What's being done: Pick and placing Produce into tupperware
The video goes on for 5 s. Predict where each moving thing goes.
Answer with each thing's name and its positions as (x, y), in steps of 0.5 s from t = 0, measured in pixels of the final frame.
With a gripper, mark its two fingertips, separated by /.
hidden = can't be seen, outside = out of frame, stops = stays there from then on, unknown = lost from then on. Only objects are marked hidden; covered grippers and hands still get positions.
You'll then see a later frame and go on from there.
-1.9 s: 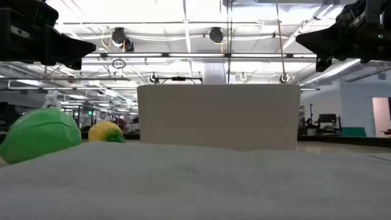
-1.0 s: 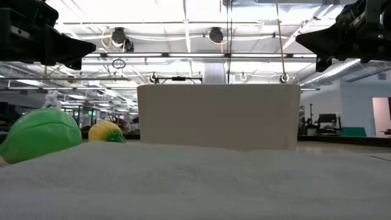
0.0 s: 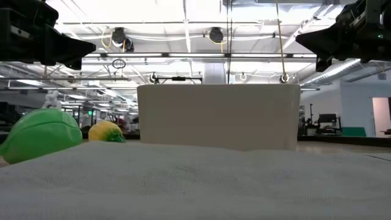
robot's left gripper: (95, 48)/(93, 47) (95, 48)/(93, 47) (95, 48)/(93, 47) (95, 48)/(93, 47) (96, 42)/(95, 41) (99, 36)/(98, 35) (100, 39)/(99, 38) (99, 36)/(98, 35) stops
robot's right gripper: (296, 49)/(296, 49) (296, 49)/(296, 49) (296, 49)/(296, 49) (296, 49)/(296, 49) (296, 47)/(296, 47) (296, 47)/(296, 47) (296, 48)/(296, 48) (286, 41)/(283, 47) (261, 54)/(261, 59) (240, 62)/(239, 67) (226, 64)/(224, 69)

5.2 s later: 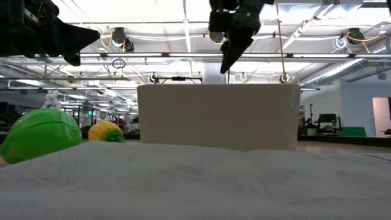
robot's right gripper: (225, 69)/(221, 74) (205, 80)/(201, 82) (194, 84)/(192, 87) (203, 97)/(195, 101) (214, 118)/(199, 118) (211, 130)/(198, 128) (212, 137)/(200, 133) (212, 143)/(201, 139) (211, 142)/(202, 139) (208, 141)/(201, 138) (209, 114)/(202, 114)

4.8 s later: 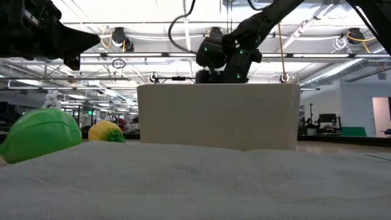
red toy apple: hidden (199, 79) (192, 41) (192, 46) (190, 63) hidden hidden hidden hidden hidden hidden
robot's right gripper: (213, 132)/(205, 131) (199, 82)/(192, 86) (194, 42)/(185, 52) (199, 52)/(179, 61) (199, 72)/(178, 77) (215, 113)/(192, 116) (209, 115)/(184, 115) (204, 134)/(180, 133) (203, 151)/(179, 149) (202, 152)/(176, 149) (205, 141)/(176, 137)

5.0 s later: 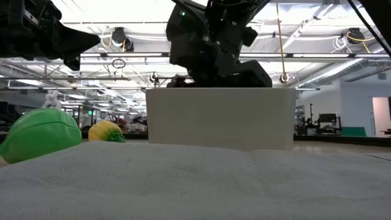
robot's left gripper: (100, 40)/(99, 39) (100, 40)/(99, 39) (100, 40)/(99, 39) (100, 40)/(99, 39) (100, 40)/(99, 39) (100, 40)/(99, 39) (100, 40)/(99, 39) (100, 40)/(99, 39) (100, 40)/(99, 39) (100, 39)/(99, 38) (104, 13)/(104, 12)
robot's right gripper: (205, 141)/(176, 137) (195, 108)/(172, 102) (180, 75)/(174, 75) (174, 54)/(174, 54) outside outside (260, 24)/(260, 24) (274, 44)/(274, 44) (281, 57)/(281, 57) (283, 60)/(283, 60) (283, 61)/(283, 61)

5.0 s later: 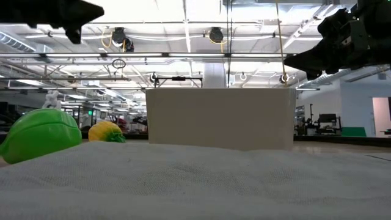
robot's left gripper: (104, 13)/(104, 12) (127, 32)/(127, 31) (140, 63)/(139, 62) (127, 79)/(124, 77) (133, 79)/(116, 69) (130, 86)/(106, 84) (127, 113)/(92, 115) (126, 127)/(90, 133) (128, 126)/(93, 132) (131, 124)/(97, 129) (129, 130)/(94, 134)
robot's right gripper: (283, 61)/(283, 61) (284, 62)/(284, 62) (284, 64)/(284, 64) (284, 66)/(284, 66) (284, 68)/(284, 68) (284, 68)/(284, 68) (284, 71)/(284, 71) stops

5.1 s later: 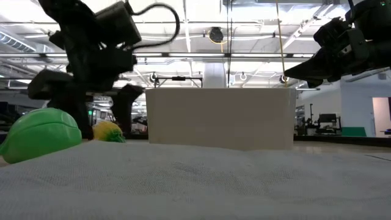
yellow toy pineapple: (106, 133) (107, 133) (110, 134) (121, 116) (135, 67) (145, 47) (164, 58) (184, 75) (197, 85) hidden hidden
robot's left gripper: (129, 135)/(94, 140) (127, 143)/(91, 150) (122, 144)/(100, 148) (130, 129)/(112, 134) (149, 68)/(138, 65) (150, 54)/(146, 45) (175, 63)/(172, 54) (200, 77)/(195, 71) (203, 106)/(196, 102) (200, 112)/(186, 113) (203, 111)/(188, 111)

